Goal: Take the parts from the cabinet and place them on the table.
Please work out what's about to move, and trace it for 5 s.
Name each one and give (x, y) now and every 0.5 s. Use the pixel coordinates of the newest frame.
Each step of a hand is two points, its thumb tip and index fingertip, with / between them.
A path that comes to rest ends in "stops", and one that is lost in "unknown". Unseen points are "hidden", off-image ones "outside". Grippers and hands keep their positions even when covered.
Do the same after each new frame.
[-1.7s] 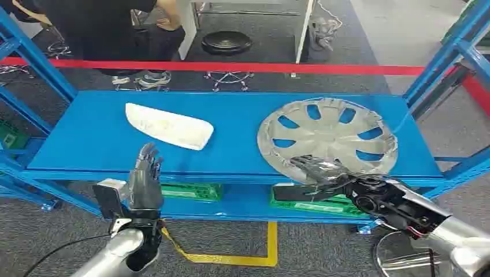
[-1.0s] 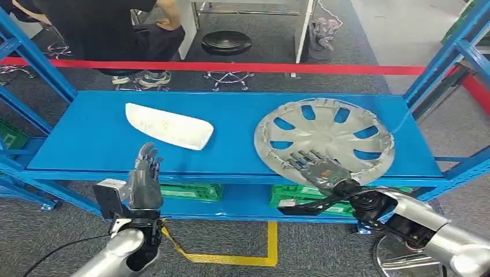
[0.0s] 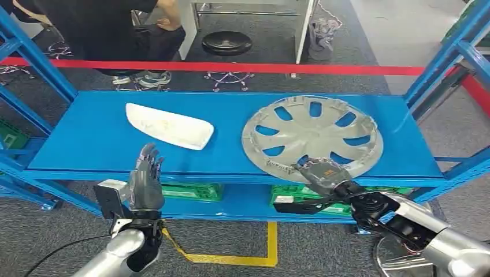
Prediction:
silver plastic hubcap: (312, 138) (296, 134) (280, 129) (266, 122) (263, 121) (269, 121) (282, 115) (282, 114) (269, 118) (256, 122) (244, 127)
left robot hand: (145, 161)/(151, 145) (152, 163)/(150, 145) (159, 164)/(150, 145) (168, 166)/(150, 145) (181, 169)/(155, 145) (186, 171)/(159, 146) (186, 171)/(160, 146) (186, 172)/(159, 147) (183, 174)/(155, 149) stops
right robot hand: (310, 167)/(295, 165) (309, 160)/(302, 148) (308, 154)/(310, 131) (311, 151)/(320, 119) (320, 166)/(335, 132) (327, 173)/(348, 139) (335, 167)/(362, 134) (334, 165)/(361, 132) (318, 169)/(339, 133) (305, 172)/(320, 135) (298, 178)/(312, 140)

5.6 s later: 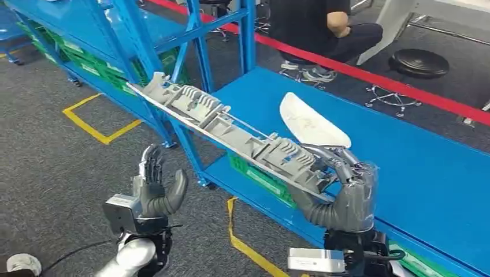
silver plastic hubcap: (230, 133) (244, 139) (228, 138) (243, 140) (234, 138) (249, 138) (237, 135) (246, 140) (228, 140) (247, 142) (245, 138)
left robot hand: (181, 171)/(153, 145) (195, 171)/(170, 142) (184, 171)/(156, 145) (197, 170)/(171, 142) (188, 169)/(163, 141) (198, 158)/(178, 138) (191, 168)/(165, 141) (199, 169)/(172, 142) (188, 171)/(162, 145) (201, 168)/(176, 142) (196, 166)/(171, 142)
right robot hand: (290, 184)/(302, 145) (302, 190)/(315, 152) (289, 188)/(302, 150) (302, 191)/(314, 152) (292, 189)/(305, 150) (305, 187)/(319, 151) (293, 183)/(306, 145) (301, 187)/(315, 152) (286, 189)/(299, 150) (302, 191)/(317, 152) (299, 188)/(313, 149)

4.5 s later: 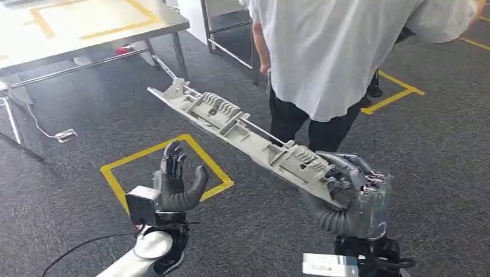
silver plastic hubcap: (247, 142) (245, 138) (242, 135) (242, 132) (252, 135) (250, 136) (240, 137) (232, 137) (241, 139) (245, 139) (250, 139)
left robot hand: (201, 168)/(176, 142) (196, 166)/(171, 142) (192, 165)/(165, 143) (189, 163)/(162, 143) (196, 162)/(169, 140) (197, 162)/(170, 139) (188, 163)/(161, 141) (181, 166)/(154, 143) (193, 167)/(167, 144) (198, 166)/(174, 142) (204, 165)/(179, 141)
right robot hand: (302, 191)/(317, 152) (299, 188)/(313, 149) (297, 186)/(308, 145) (297, 183)/(307, 142) (305, 179)/(320, 143) (304, 181)/(317, 144) (294, 184)/(303, 144) (286, 187)/(292, 144) (293, 189)/(301, 148) (299, 189)/(307, 147) (304, 188)/(313, 147)

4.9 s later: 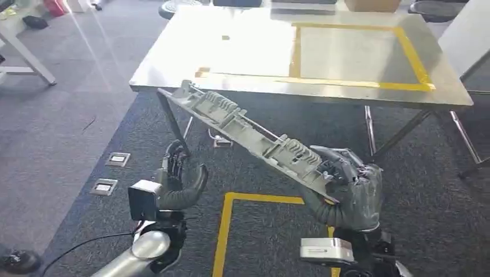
silver plastic hubcap: (249, 139) (254, 140) (256, 141) (253, 142) (256, 144) (257, 144) (252, 142) (255, 142) (255, 138) (281, 129) (321, 106)
left robot hand: (203, 165)/(178, 141) (207, 165)/(183, 141) (208, 165)/(184, 141) (206, 165)/(182, 142) (208, 165)/(185, 141) (207, 166)/(184, 141) (202, 167)/(179, 141) (204, 166)/(180, 140) (200, 165)/(176, 140) (208, 163)/(185, 138) (211, 163)/(190, 137)
right robot hand: (303, 188)/(312, 147) (308, 189)/(318, 147) (310, 190)/(321, 148) (307, 189)/(318, 148) (310, 191)/(322, 150) (311, 192)/(321, 151) (306, 190)/(316, 149) (310, 190)/(320, 149) (308, 187)/(320, 146) (330, 175)/(350, 137) (363, 146)/(389, 112)

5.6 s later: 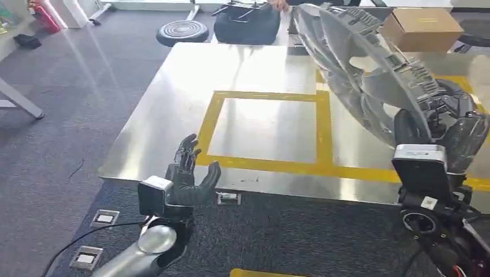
silver plastic hubcap: (367, 78) (409, 78) (427, 84) (430, 94) (433, 104) (424, 118) (416, 113) (386, 106) (323, 109) (302, 131) (296, 146)
left robot hand: (215, 163)/(194, 135) (219, 161)/(198, 133) (219, 161)/(197, 133) (216, 163)/(195, 135) (213, 165)/(192, 137) (217, 168)/(197, 139) (217, 169)/(198, 140) (212, 171)/(193, 142) (203, 172)/(184, 144) stops
right robot hand: (403, 112)/(436, 81) (432, 95)/(464, 67) (446, 94)/(475, 70) (450, 105)/(475, 85) (454, 116)/(475, 100) (445, 133)/(470, 115) (428, 133)/(451, 116) (396, 128)/(410, 120) (352, 132)/(348, 132) (393, 137)/(393, 125) (449, 132)/(456, 113)

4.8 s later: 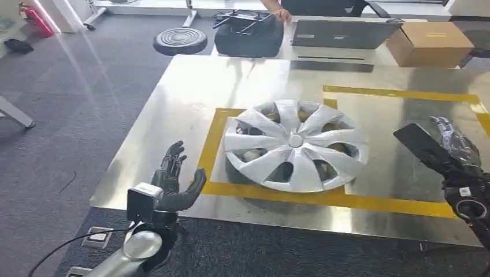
silver plastic hubcap: (296, 146) (296, 146) (296, 146) (296, 146) (296, 146) (296, 146) (281, 146) (266, 146) (271, 142) (277, 137) (283, 129)
left robot hand: (201, 170)/(181, 142) (203, 168)/(184, 141) (204, 162)/(184, 134) (219, 157)/(206, 130) (206, 156)/(200, 132) (192, 155)/(194, 134) (182, 158)/(185, 137) (172, 160)/(175, 139) (175, 159)/(177, 139) (177, 159)/(180, 138) (180, 159)/(182, 137)
right robot hand: (431, 140)/(435, 118) (475, 119)/(488, 106) (475, 109)/(489, 115) (459, 159)/(489, 165) (451, 166)/(475, 138) (443, 172)/(462, 111) (410, 170)/(423, 111) (376, 168)/(385, 111) stops

